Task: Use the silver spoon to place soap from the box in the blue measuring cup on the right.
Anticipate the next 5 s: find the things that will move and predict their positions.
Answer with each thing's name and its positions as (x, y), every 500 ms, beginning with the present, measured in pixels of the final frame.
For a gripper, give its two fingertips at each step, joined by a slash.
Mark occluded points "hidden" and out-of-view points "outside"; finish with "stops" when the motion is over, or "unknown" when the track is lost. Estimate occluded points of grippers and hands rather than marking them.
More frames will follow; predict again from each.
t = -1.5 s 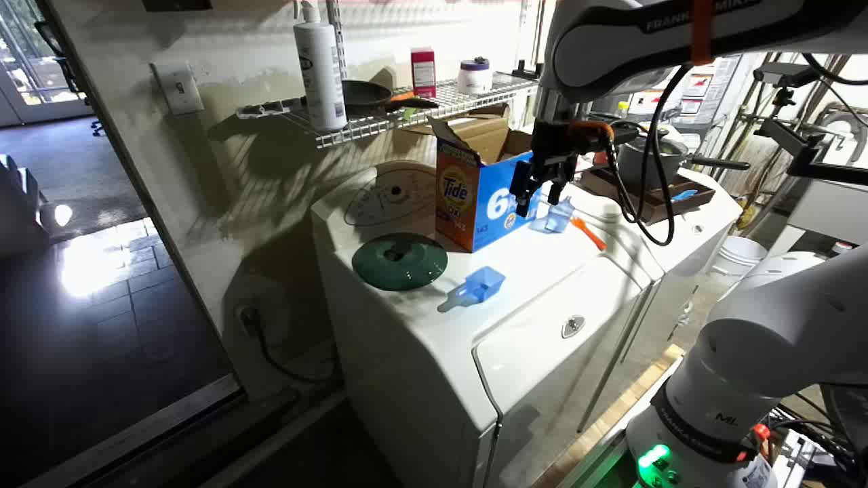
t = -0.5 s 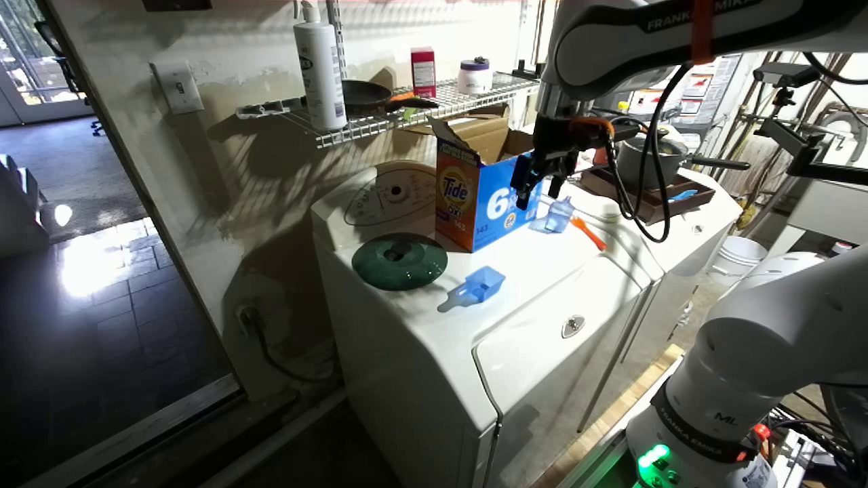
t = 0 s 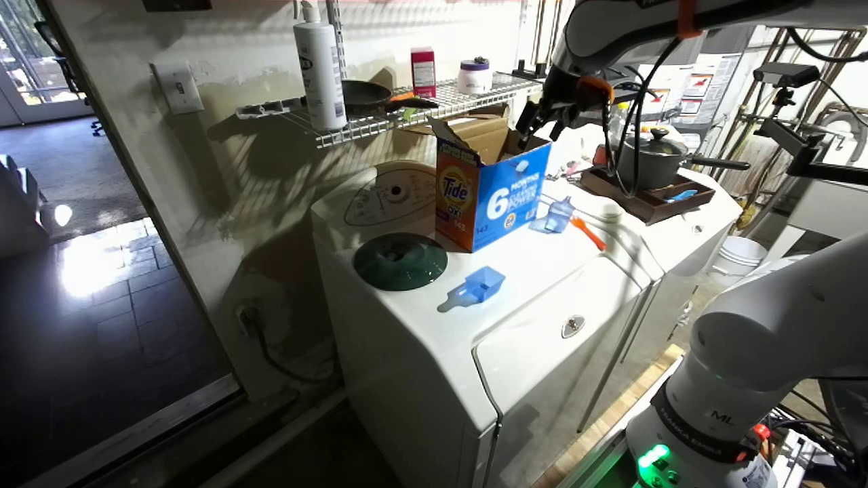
gripper: (552, 139)/(523, 148) (511, 130)/(488, 140) (495, 134)/(476, 145) (490, 144)/(472, 153) (488, 145)/(470, 153) (481, 150)/(467, 156) (481, 153)/(467, 158) (477, 157)/(473, 159) (475, 158)/(474, 159) (479, 158)/(479, 158) (484, 155)/(483, 155)

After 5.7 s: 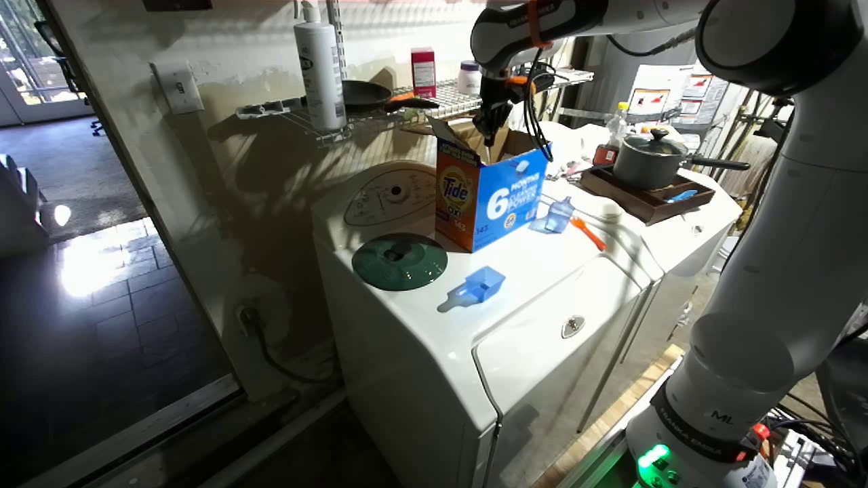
silver spoon: (490, 160) (490, 155) (494, 146) (499, 135) (500, 132) (487, 139) (482, 148) (477, 156) (473, 163) hidden hidden
gripper: (489, 144)/(489, 145) (488, 140)/(487, 140) (488, 130)/(487, 131) (494, 119)/(494, 120) (496, 113)/(495, 114) (482, 121)/(481, 121) (481, 138)/(480, 138) (477, 149)/(476, 150) (473, 158)/(473, 159) (478, 163)/(477, 164) (480, 165)/(479, 165)

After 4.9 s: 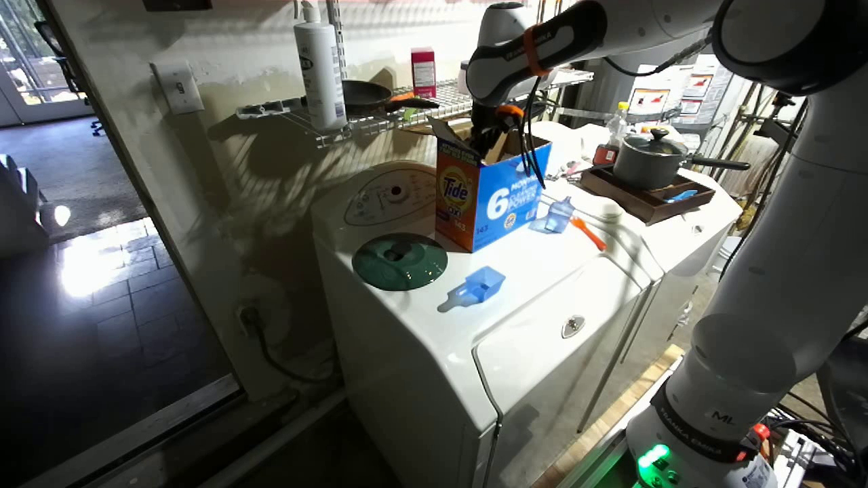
silver spoon: hidden hidden hidden hidden hidden hidden (503, 155) (508, 148) (511, 142) (511, 135) (511, 127)
gripper: (479, 165)/(478, 165) (480, 165)/(480, 166) (482, 166)/(481, 166) (487, 163)/(487, 163) (492, 159)/(491, 160) (494, 155)/(494, 156) (497, 147)/(497, 148) (503, 137)/(503, 137) (503, 128)/(502, 129) (499, 120)/(498, 121) (501, 114)/(501, 116)

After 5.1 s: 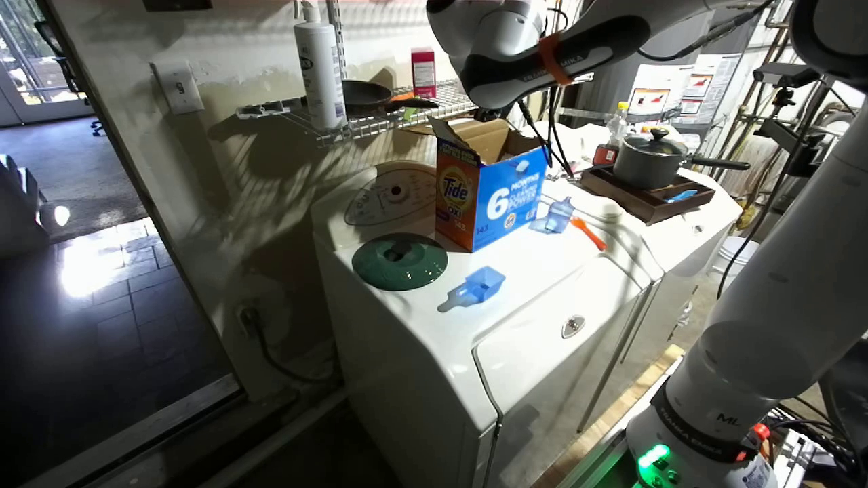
silver spoon: (511, 126) (519, 124) (527, 122) (535, 121) (544, 131) (548, 142) (546, 151) (544, 161) (542, 170) (542, 178) (544, 183)
gripper: (503, 113)/(502, 115) (512, 106)/(511, 107) (522, 106)/(521, 107) (531, 112)/(530, 113) (540, 120)/(539, 121) (544, 130)/(543, 131) (539, 141)/(538, 142) (537, 150)/(537, 151) (537, 159)/(537, 160) (537, 166)/(537, 167) (541, 171)/(540, 172)

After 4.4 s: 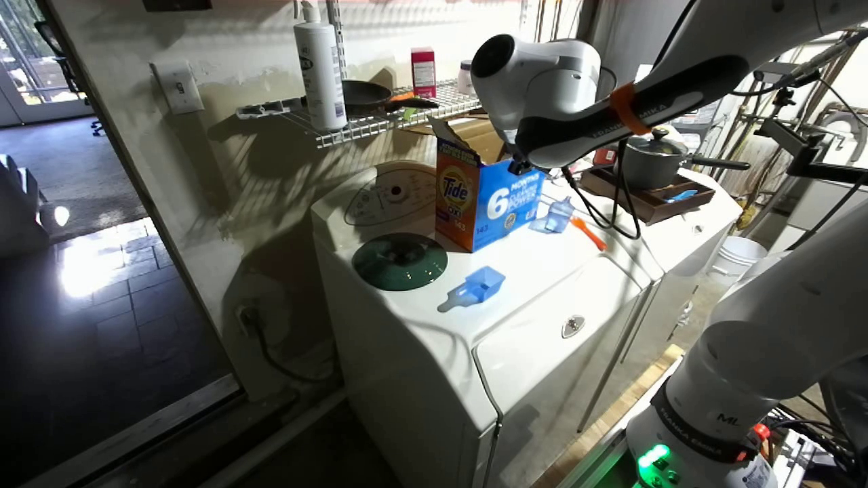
silver spoon: (541, 178) (543, 182) (545, 186) (546, 188) (547, 191) (547, 193) (547, 195) (547, 198) (550, 198) (555, 197) (559, 196)
gripper: (537, 164)/(536, 165) (540, 170)/(540, 171) (541, 172)/(540, 173) (542, 177)/(541, 178) (543, 179)/(542, 180) (542, 179)/(542, 180) (543, 180)/(543, 181) (543, 183)/(542, 184) (545, 185)/(544, 186) (550, 184)/(549, 185) (557, 180)/(556, 181)

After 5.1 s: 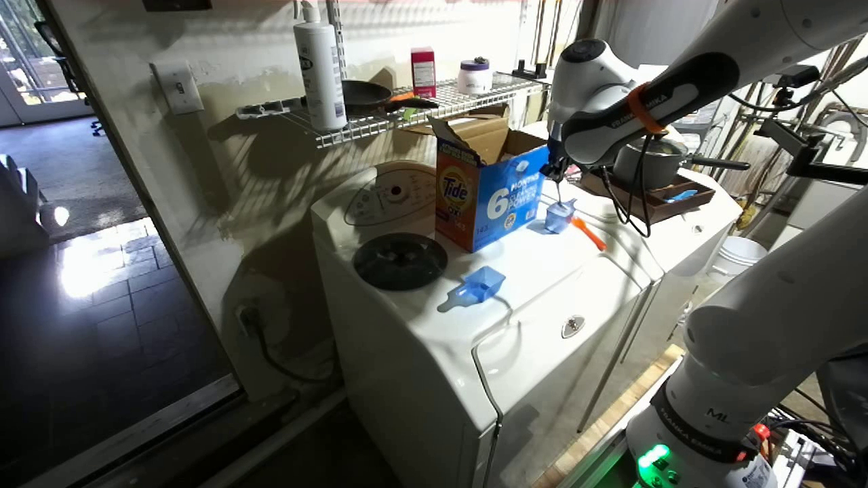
silver spoon: (559, 195) (558, 193) (558, 191) (558, 188) (558, 184) (559, 179) (564, 169) (577, 151) (589, 119) (580, 93) (547, 84)
gripper: (557, 179)/(556, 179) (558, 175)/(557, 175) (556, 174)/(555, 175) (559, 174)/(558, 174) (562, 171)/(561, 172) (563, 163)/(562, 164) (563, 158)/(562, 159) (577, 139)/(576, 140) (588, 109)/(588, 110) (576, 75)/(575, 76) (545, 68)/(544, 69)

